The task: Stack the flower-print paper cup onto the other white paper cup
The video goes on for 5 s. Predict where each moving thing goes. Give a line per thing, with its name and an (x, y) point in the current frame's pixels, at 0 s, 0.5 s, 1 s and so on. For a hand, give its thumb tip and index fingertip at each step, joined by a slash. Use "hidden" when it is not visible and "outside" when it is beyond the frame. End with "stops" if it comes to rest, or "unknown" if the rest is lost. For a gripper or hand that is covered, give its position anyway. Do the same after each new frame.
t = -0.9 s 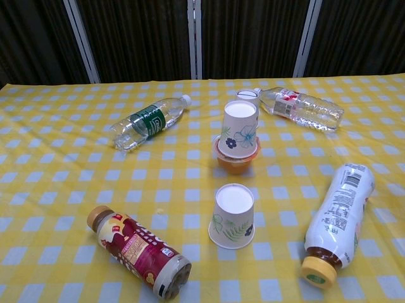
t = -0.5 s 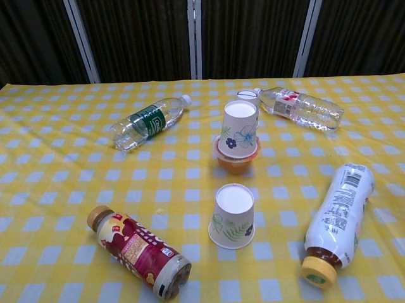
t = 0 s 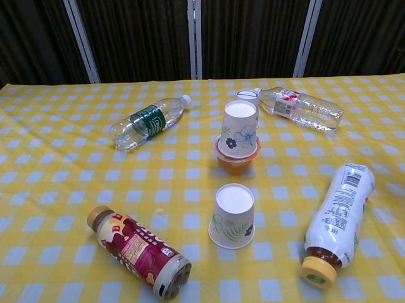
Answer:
flower-print paper cup with black-marked base: (246, 111) (246, 111) (245, 110) (242, 107) (235, 76) (238, 32) (253, 118) (240, 173) (231, 195) (228, 206) (228, 208)
five-fingered robot hand: outside (308, 81)/(279, 35) (266, 99)/(249, 61) (253, 101)/(242, 77) (242, 71)/(233, 49) (250, 24)/(239, 5) (273, 112)/(235, 91) (258, 169)/(219, 149) (272, 182)/(195, 131) (278, 145)/(195, 79) (274, 119)/(213, 60)

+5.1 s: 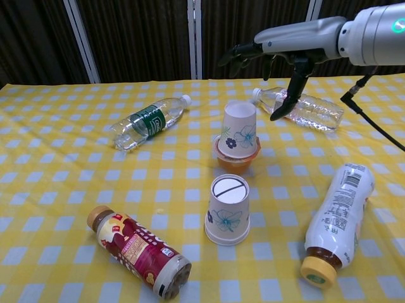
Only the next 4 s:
flower-print paper cup with plain base: (239, 130) (239, 130) (237, 129) (234, 111) (247, 155) (235, 165) (234, 182) (228, 206) (228, 206)
five-fingered robot hand: (272, 119)/(220, 64) (259, 130)/(215, 89) (248, 122)/(222, 102) (247, 101)/(219, 82) (267, 147)/(224, 124) (255, 159)/(211, 136) (267, 171)/(208, 134) (290, 179)/(203, 114) outside

